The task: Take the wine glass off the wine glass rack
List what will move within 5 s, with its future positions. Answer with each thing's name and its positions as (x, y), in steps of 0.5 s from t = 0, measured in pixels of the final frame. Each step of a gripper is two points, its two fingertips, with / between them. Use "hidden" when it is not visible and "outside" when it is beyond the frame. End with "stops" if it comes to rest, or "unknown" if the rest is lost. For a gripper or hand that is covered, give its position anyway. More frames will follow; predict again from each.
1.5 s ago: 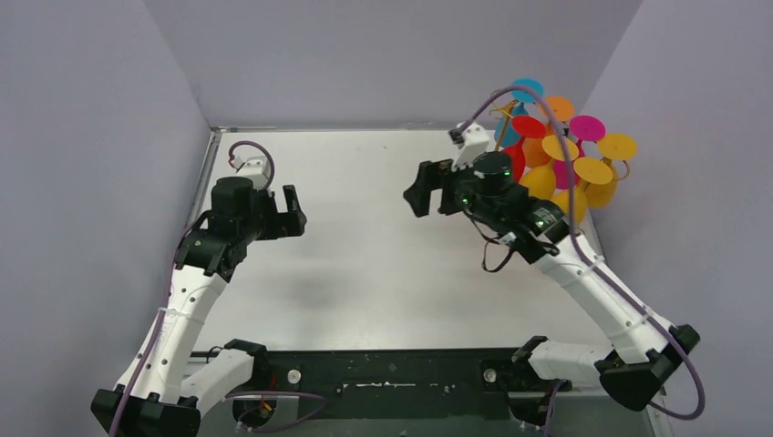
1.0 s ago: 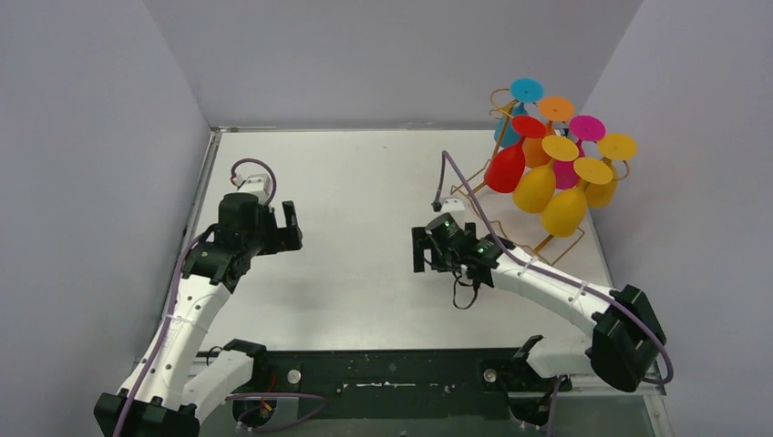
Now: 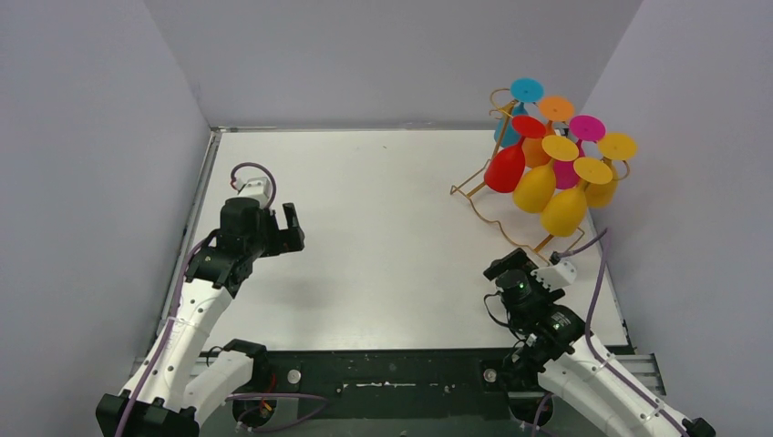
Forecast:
yellow wine glass: (570, 203) (570, 203) (570, 203) (570, 203) (570, 203) (570, 203) (569, 203) (568, 203) (569, 203) (577, 202) (590, 202)
robot's left gripper: (265, 238)/(302, 234) (267, 239)/(304, 234) (267, 239)/(304, 234) (267, 239)/(304, 234) (270, 239)/(306, 233) (273, 242)/(309, 236) (275, 241)/(310, 236) (283, 241)/(317, 239) stops
robot's right gripper: (495, 263)/(523, 289) (513, 249)/(547, 273) (471, 226)/(509, 236) (492, 159)/(528, 169) (531, 167)/(562, 180) (589, 147)/(619, 165) (594, 148)/(620, 165) (596, 157)/(616, 174) (588, 152)/(603, 166) (593, 158)/(601, 166) (600, 164)/(602, 166)

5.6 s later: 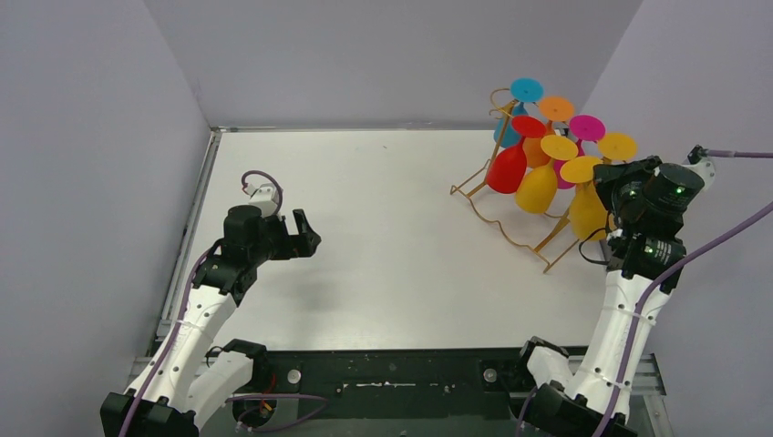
yellow wine glass: (587, 204) (582, 205) (545, 215) (504, 231) (486, 235) (453, 235) (382, 247) (372, 250) stops
robot's left gripper: (285, 239)/(319, 237) (286, 239)/(319, 237) (291, 238)/(321, 239) (340, 257)/(356, 262) (375, 266)/(383, 277) (380, 254)/(388, 260) (361, 258)/(366, 266) (365, 264)/(367, 268) (369, 272)/(369, 273) (371, 276)/(372, 277) (371, 280)/(374, 286)
robot's right gripper: (599, 168)/(601, 170) (596, 170)/(597, 173) (549, 187)/(551, 189) (501, 217)/(503, 217) (488, 227)/(490, 227) (443, 223)/(444, 222) (373, 231)/(375, 230) (367, 244)/(368, 243) (373, 257)/(378, 250) (377, 267)/(378, 265) (374, 269)/(375, 267)

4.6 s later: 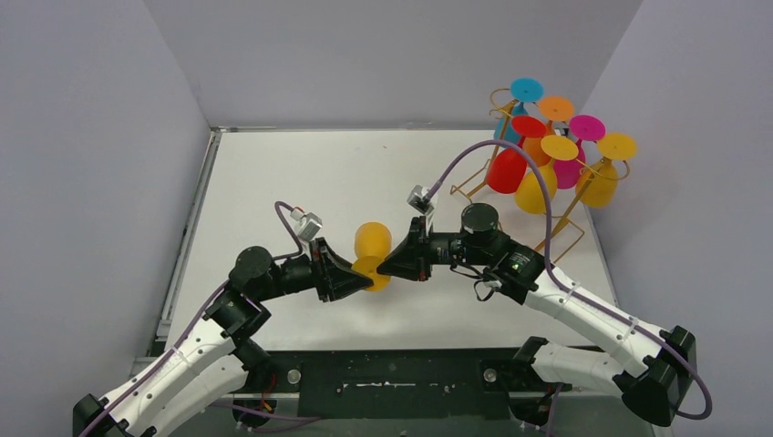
yellow wine glass: (373, 255) (366, 250) (349, 238) (343, 233) (356, 245) (358, 252) (358, 254) (358, 256) (360, 258) (362, 254) (363, 238)
robot's left gripper: (371, 275)/(373, 279) (371, 283)/(373, 286) (366, 282)/(366, 284) (354, 283)/(355, 285) (356, 297)/(356, 299) (356, 302)/(356, 304) (354, 302)/(354, 305) (354, 302)/(354, 305) (354, 302)/(354, 304) (352, 295)/(352, 307) (341, 270)/(350, 311)
robot's right gripper: (377, 268)/(378, 266) (374, 268)/(374, 266) (375, 272)/(377, 259) (378, 256)/(391, 226) (364, 235)/(388, 213) (361, 230)/(381, 211) (356, 227)/(369, 215) (351, 232)/(358, 224) (353, 236)/(354, 234) (351, 238)/(352, 237) (352, 228)/(353, 226)

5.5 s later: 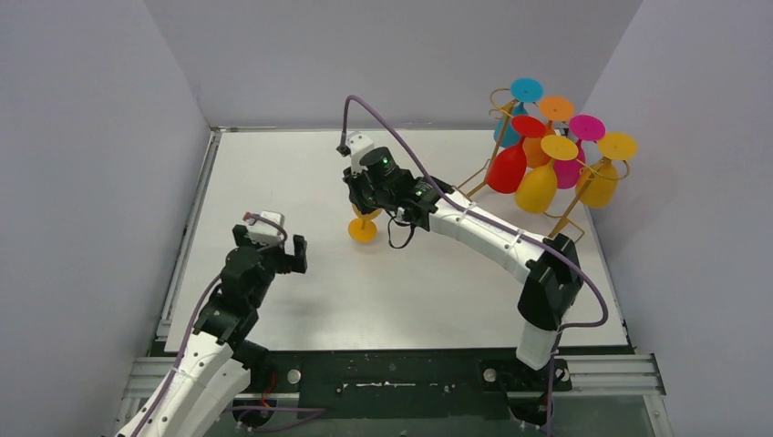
yellow wine glass: (364, 212) (352, 197) stops
yellow wine glass: (541, 179) (541, 179) (541, 179) (541, 179) (541, 179) (541, 179) (541, 179) (541, 179) (538, 176) (525, 164) (517, 155)
gold wire glass rack: (535, 193) (535, 193) (535, 193) (535, 193) (535, 193) (535, 193) (535, 193) (535, 193) (532, 191) (522, 180) (515, 173)
red wine glass: (511, 158) (511, 158) (511, 158) (511, 158) (511, 158) (511, 158) (511, 158) (511, 158) (508, 156) (497, 144) (490, 134)
blue wine glass: (516, 116) (516, 116) (516, 116) (516, 116) (516, 116) (516, 116) (516, 116) (516, 116) (514, 114) (507, 104) (502, 97)
orange wine glass: (543, 136) (543, 136) (543, 136) (543, 136) (543, 136) (543, 136) (543, 136) (543, 136) (541, 135) (531, 125) (525, 118)
magenta wine glass: (572, 156) (572, 156) (572, 156) (572, 156) (572, 156) (572, 156) (572, 156) (572, 156) (570, 154) (558, 145) (550, 138)
yellow wine glass: (603, 174) (603, 174) (603, 174) (603, 174) (603, 174) (603, 174) (603, 174) (603, 174) (600, 173) (588, 163) (579, 155)
robot's left gripper: (267, 234)/(305, 241) (226, 237)/(264, 224) (227, 237)/(265, 225) (228, 236)/(266, 224) (231, 234)/(269, 224) (234, 233)/(273, 225) (238, 233)/(276, 226) (240, 233)/(278, 227) stops
robot's right gripper: (352, 198)/(355, 196) (338, 188)/(340, 187) (328, 190)/(337, 185) (325, 185)/(341, 175) (412, 224)/(448, 220) (500, 245)/(527, 269) (541, 246)/(558, 273) (544, 243)/(559, 262) (525, 232)/(539, 245) (512, 224)/(524, 235) (514, 210)/(529, 223)

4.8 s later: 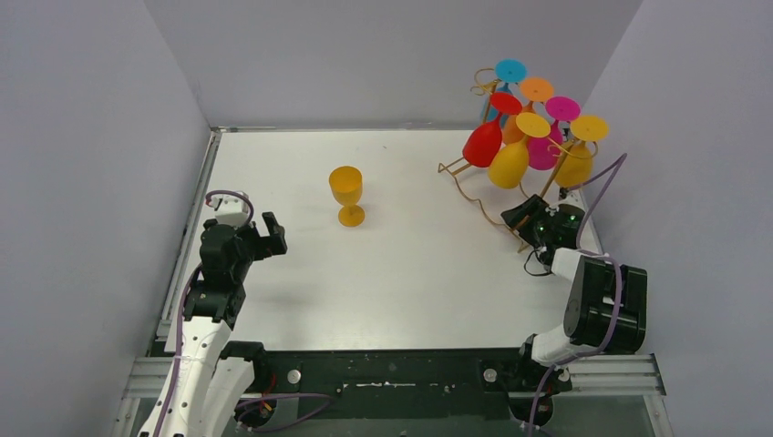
robot's right gripper: (505, 214)/(519, 226) (534, 206)/(551, 222) (523, 227)/(538, 248) (512, 218)/(525, 233) (528, 135)/(546, 148) (544, 109)/(561, 124) (545, 114)/(558, 127) (541, 116)/(551, 126) (540, 121)/(545, 126) (543, 118)/(545, 121) (548, 120)/(549, 123)

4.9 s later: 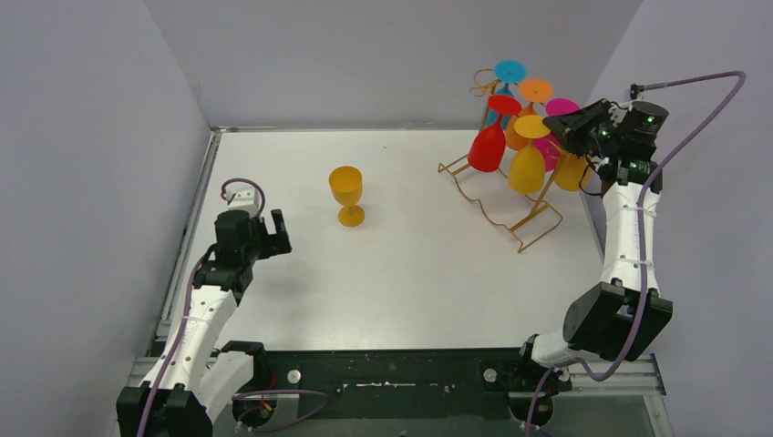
yellow wine glass: (528, 158) (525, 151) (522, 150) (508, 153) (484, 160) (433, 189) (403, 211) (394, 216) (385, 221) stops
robot's left gripper: (249, 240)/(286, 234) (253, 241)/(290, 236) (255, 241)/(291, 237) (248, 241)/(285, 233) (256, 234)/(291, 224) (329, 226)/(348, 225) (364, 232)/(376, 238) (374, 232)/(379, 236) (382, 236)/(384, 239) (386, 241)/(386, 242) (383, 246)/(383, 247)
robot's right gripper: (546, 121)/(548, 124) (546, 117)/(546, 119) (536, 116)/(537, 118) (518, 119)/(519, 121) (496, 122)/(497, 123) (424, 165)/(425, 165) (390, 207)/(391, 206) (388, 205)/(389, 204) (386, 208)/(387, 207) (387, 216)/(387, 214) (387, 224)/(388, 222)

